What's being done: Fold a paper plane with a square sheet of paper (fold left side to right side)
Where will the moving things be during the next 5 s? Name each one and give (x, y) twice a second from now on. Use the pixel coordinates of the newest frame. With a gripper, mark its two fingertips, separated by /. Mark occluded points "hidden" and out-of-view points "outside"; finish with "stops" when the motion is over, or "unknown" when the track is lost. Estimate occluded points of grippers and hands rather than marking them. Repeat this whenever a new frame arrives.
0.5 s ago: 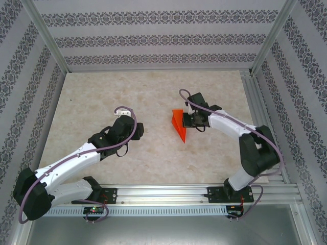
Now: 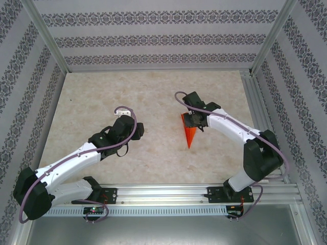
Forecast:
orange paper plane: (190, 128) (189, 128) (188, 128) (188, 128) (188, 128) (188, 128) (184, 129) (184, 126) (185, 99) stops
robot's left gripper: (131, 127)/(140, 126) (130, 127)/(139, 126) (126, 128)/(142, 126) (124, 128)/(143, 126) (130, 129)/(147, 129) (132, 128)/(149, 129) (132, 129)/(150, 130) (136, 129)/(153, 133) stops
robot's right gripper: (188, 123)/(194, 122) (189, 130)/(196, 130) (186, 134)/(192, 134) (184, 134)/(191, 134) (184, 133)/(191, 133) (185, 133)/(189, 134) (184, 135)/(187, 135) (185, 132)/(186, 132) (185, 105)/(185, 105) stops

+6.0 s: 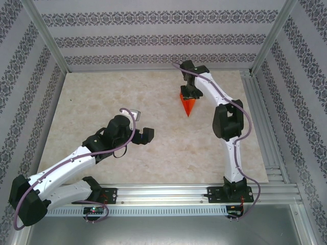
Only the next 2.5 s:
robot's left gripper: (135, 126)/(152, 130) (113, 116)/(133, 115) (85, 118)/(105, 114) (85, 120)/(103, 116) (97, 117)/(114, 117) (96, 111)/(114, 111)
robot's right gripper: (187, 99)/(192, 99) (207, 105)/(217, 105) (217, 115)/(236, 118) (216, 108)/(234, 111) stops

